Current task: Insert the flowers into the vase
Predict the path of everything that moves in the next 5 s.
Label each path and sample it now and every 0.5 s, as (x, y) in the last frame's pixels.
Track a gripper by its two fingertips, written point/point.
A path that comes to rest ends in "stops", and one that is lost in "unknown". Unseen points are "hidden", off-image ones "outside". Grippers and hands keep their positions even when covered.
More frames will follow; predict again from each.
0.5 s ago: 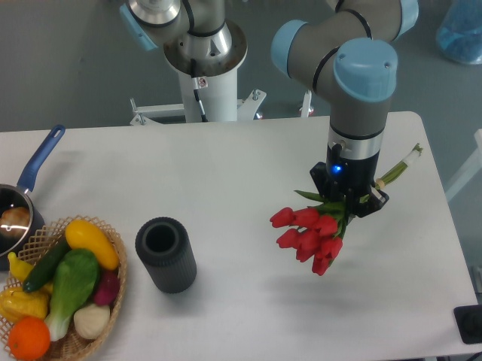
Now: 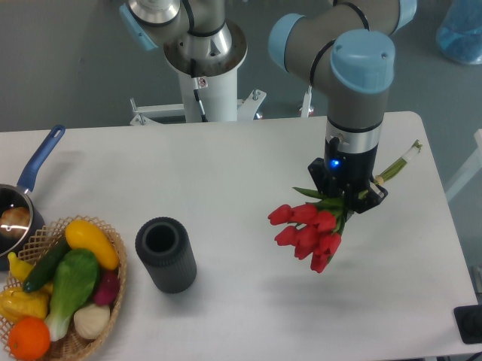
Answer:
red tulip bouquet: (327, 218) (271, 208) (214, 198) (158, 187) (125, 157) (105, 151) (99, 154) (104, 167) (108, 174) (110, 182) (112, 190)
gripper: (347, 216)/(336, 211) (340, 231)/(331, 227) (271, 224)/(263, 220) (183, 211)/(174, 202) (148, 182)/(139, 171) (130, 186)/(121, 175) (116, 191)/(109, 179) (124, 205)/(116, 193) (127, 210)/(120, 198) (128, 216)/(121, 204) (131, 219)/(124, 206)

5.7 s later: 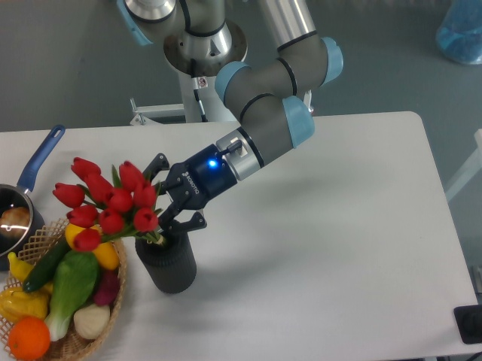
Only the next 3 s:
red tulip bouquet: (111, 206) (130, 209) (147, 209) (160, 204) (173, 199) stops
dark ribbed cylindrical vase: (166, 255) (168, 254) (173, 252) (182, 249) (191, 246) stops
gripper: (138, 233)/(125, 211) (160, 247)/(133, 204) (195, 246)/(164, 206) (244, 242)/(207, 206) (255, 243)/(218, 209) (285, 237)/(244, 209) (357, 215)/(314, 196)

